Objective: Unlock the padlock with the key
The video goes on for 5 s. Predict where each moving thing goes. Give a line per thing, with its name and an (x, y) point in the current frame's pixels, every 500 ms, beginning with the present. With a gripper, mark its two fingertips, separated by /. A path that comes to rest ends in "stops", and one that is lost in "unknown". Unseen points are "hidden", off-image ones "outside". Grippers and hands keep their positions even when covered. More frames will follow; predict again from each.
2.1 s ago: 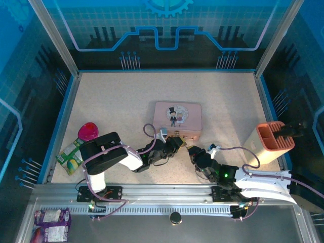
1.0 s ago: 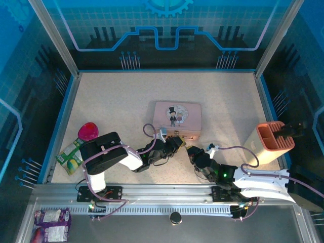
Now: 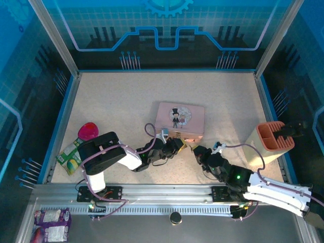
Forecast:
small brass padlock: (183, 144) (183, 144) (182, 144) (181, 144) (177, 144) (175, 144) stops
small metal key: (191, 148) (190, 148) (188, 148) (186, 148) (186, 145) (181, 140) (178, 137) (176, 135) (174, 135) stops
robot's left gripper: (184, 143)/(185, 142) (183, 143)/(184, 142) (183, 143)/(184, 142) (183, 143)/(184, 142) (179, 144)/(179, 143) (165, 144)/(173, 142) (166, 134)/(170, 137) (170, 135)/(172, 138) (173, 136)/(173, 136) (173, 132)/(173, 132) (172, 130)/(172, 130)
robot's right gripper: (194, 147)/(194, 148) (191, 150)/(192, 150) (188, 149)/(188, 150) (189, 148)/(189, 148) (190, 144)/(190, 145) (182, 138)/(182, 138) (179, 136)/(179, 136) (177, 136)/(178, 136) (176, 137)/(176, 137) (175, 134)/(175, 133) (176, 136)/(176, 134)

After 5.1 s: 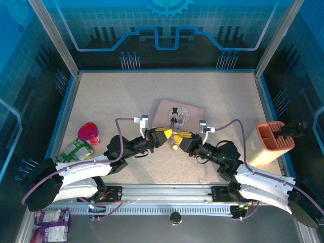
small metal key: (174, 133) (174, 133) (175, 133) (182, 134) (189, 137) (190, 138) (190, 138) (189, 139) (187, 142) (185, 147) (182, 151)
robot's left gripper: (172, 130)/(172, 130) (173, 131)/(173, 131) (173, 131)/(173, 131) (160, 128)/(165, 129) (166, 144)/(174, 146) (170, 145)/(178, 147) (171, 143)/(177, 143) (174, 143)/(177, 144) (173, 145)/(175, 145) (173, 140)/(174, 140) (173, 138)/(174, 137)
robot's right gripper: (176, 136)/(176, 134) (175, 136)/(176, 135) (176, 135)/(176, 135) (185, 134)/(185, 134) (191, 137)/(191, 137) (192, 139)/(192, 139) (192, 139)/(192, 139) (191, 139)/(191, 139) (190, 142)/(190, 142) (186, 149)/(186, 150) (183, 153)/(183, 153)

